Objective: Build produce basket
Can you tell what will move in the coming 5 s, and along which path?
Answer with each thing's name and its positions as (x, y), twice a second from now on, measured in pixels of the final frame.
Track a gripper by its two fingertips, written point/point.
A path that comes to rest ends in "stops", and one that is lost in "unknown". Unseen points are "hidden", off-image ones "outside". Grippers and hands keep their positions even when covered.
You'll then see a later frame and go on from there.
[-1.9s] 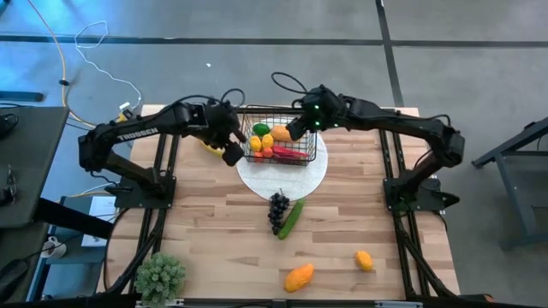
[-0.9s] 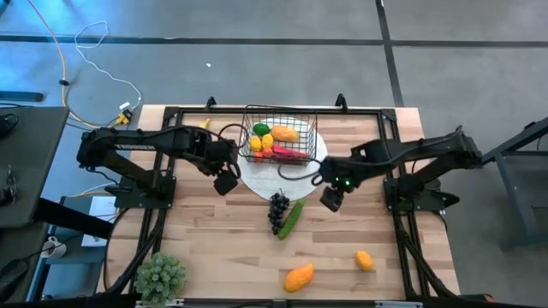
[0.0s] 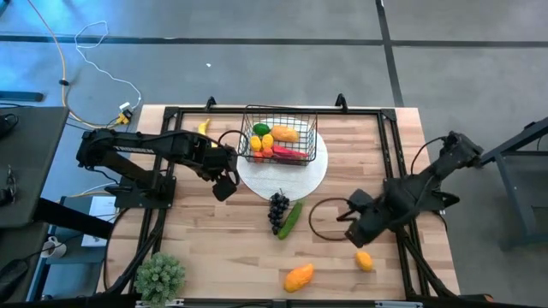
small yellow mango: (364, 260) (364, 260) (364, 260) hidden hidden hidden (309, 196) (301, 151) (294, 114) (276, 112) (264, 122)
robot's left gripper: (220, 173)/(228, 184) (221, 173)/(228, 184) (221, 173)/(228, 184) (221, 173)/(228, 184) (221, 172)/(228, 183) (221, 161)/(229, 172) (219, 144)/(227, 154) (220, 124)/(230, 133) (221, 109)/(230, 118) (215, 103)/(225, 112) (214, 103)/(224, 111)
robot's right gripper: (355, 230)/(367, 217) (358, 252)/(371, 241) (358, 263)/(371, 255) (361, 264)/(372, 258) (360, 262)/(366, 259) (336, 238)/(341, 236) (307, 200)/(310, 198) (297, 153)/(299, 152) (291, 114)/(294, 113) (271, 116)/(275, 113) (259, 125)/(262, 122)

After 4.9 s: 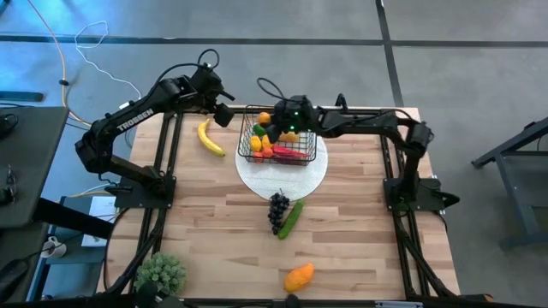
small yellow mango: (265, 121) (262, 128) (264, 132) (268, 131) stops
robot's left gripper: (214, 103)/(224, 111) (214, 103)/(224, 111) (214, 103)/(224, 111) (206, 109)/(218, 115) (200, 113)/(212, 116) (200, 123)/(212, 122) (197, 132)/(209, 130) (196, 138)/(208, 135) (196, 140)/(207, 138) stops
robot's right gripper: (261, 124)/(264, 120) (259, 131)/(263, 127) (259, 130)/(267, 126) (266, 116)/(274, 112) (280, 98)/(289, 94) (297, 88)/(305, 82) (300, 95)/(308, 87) stops

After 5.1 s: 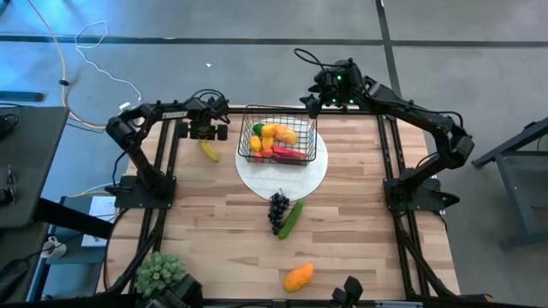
yellow banana: (205, 141) (212, 136) (217, 129) (227, 127) (242, 128) (253, 131) (261, 133) (262, 133) (262, 133) (267, 132) (273, 131)
robot's left gripper: (200, 139)/(205, 139) (205, 133)/(210, 134) (212, 124)/(217, 124) (228, 118)/(232, 120) (245, 119)/(248, 121) (260, 119)/(262, 123) (265, 120)/(267, 124) (267, 120)/(268, 124) (267, 120)/(268, 124) (268, 120)/(270, 128) (263, 109)/(267, 118)
robot's right gripper: (300, 99)/(308, 90) (299, 100)/(306, 92) (295, 102)/(304, 96) (289, 109)/(297, 103) (279, 117)/(285, 107) (272, 116)/(277, 104) (268, 114)/(272, 100) (267, 112)/(268, 105) (267, 111)/(269, 107) (270, 110)/(271, 106) (276, 109)/(278, 106)

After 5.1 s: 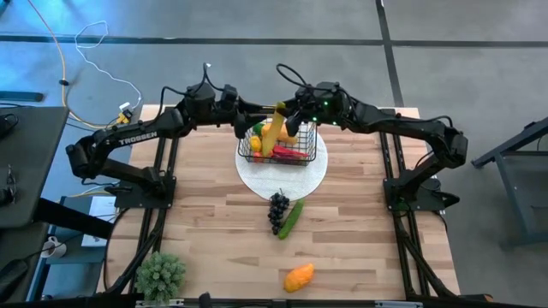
yellow banana: (274, 131) (283, 123) (303, 112) (303, 124) (303, 135) (302, 138) stops
robot's left gripper: (262, 108)/(266, 116) (258, 101)/(263, 108) (256, 96)/(261, 105) (251, 94)/(259, 103) (251, 95)/(259, 103) (251, 95)/(258, 104) (250, 97)/(257, 106) (238, 112)/(245, 121) (238, 130)/(243, 141) (238, 142)/(243, 154) (236, 147)/(241, 159)
robot's right gripper: (277, 109)/(279, 106) (286, 103)/(289, 101) (305, 93)/(307, 90) (307, 103)/(310, 101) (300, 116)/(302, 113) (300, 120)/(304, 114) (302, 116)/(310, 109) (298, 134)/(306, 127) (296, 161)/(304, 157) (296, 183)/(306, 180) (295, 199)/(307, 199)

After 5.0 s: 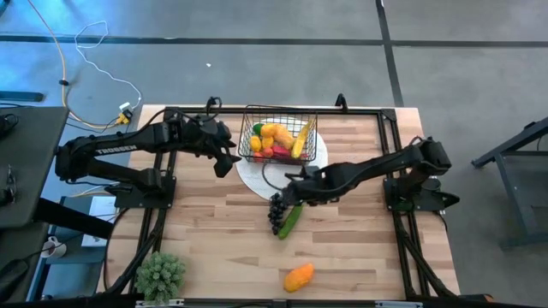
green cucumber: (291, 219) (291, 219) (292, 220) (292, 221) (292, 211) (290, 176) (288, 137) (289, 136) (289, 144) (283, 133) (275, 140)
robot's left gripper: (236, 147)/(241, 159) (235, 148)/(240, 161) (234, 146)/(239, 160) (234, 143)/(238, 157) (234, 142)/(237, 157) (234, 143)/(238, 157) (232, 140)/(241, 150) stops
robot's right gripper: (295, 199)/(307, 199) (290, 210)/(302, 210) (288, 212)/(300, 214) (292, 215)/(296, 216) (291, 206)/(295, 207) (288, 172)/(292, 171) (284, 132)/(287, 130) (287, 131)/(288, 127) (286, 145)/(286, 141) (274, 131)/(275, 127) (268, 140)/(269, 137)

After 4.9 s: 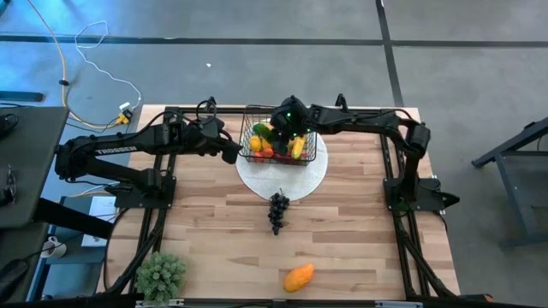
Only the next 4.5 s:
green cucumber: (273, 138) (282, 147) stops
robot's left gripper: (231, 142)/(241, 147) (231, 142)/(241, 148) (232, 144)/(242, 149) (233, 152)/(243, 157) (224, 165)/(234, 172) (225, 185)/(230, 197) (223, 194)/(226, 207) (220, 201)/(225, 212) stops
robot's right gripper: (268, 138)/(269, 134) (277, 149)/(278, 145) (282, 154)/(285, 146) (281, 148)/(285, 138) (278, 158)/(285, 149) (283, 179)/(293, 171) (288, 216)/(297, 206) (298, 245)/(303, 227) (308, 275)/(300, 256) (306, 281)/(297, 264)

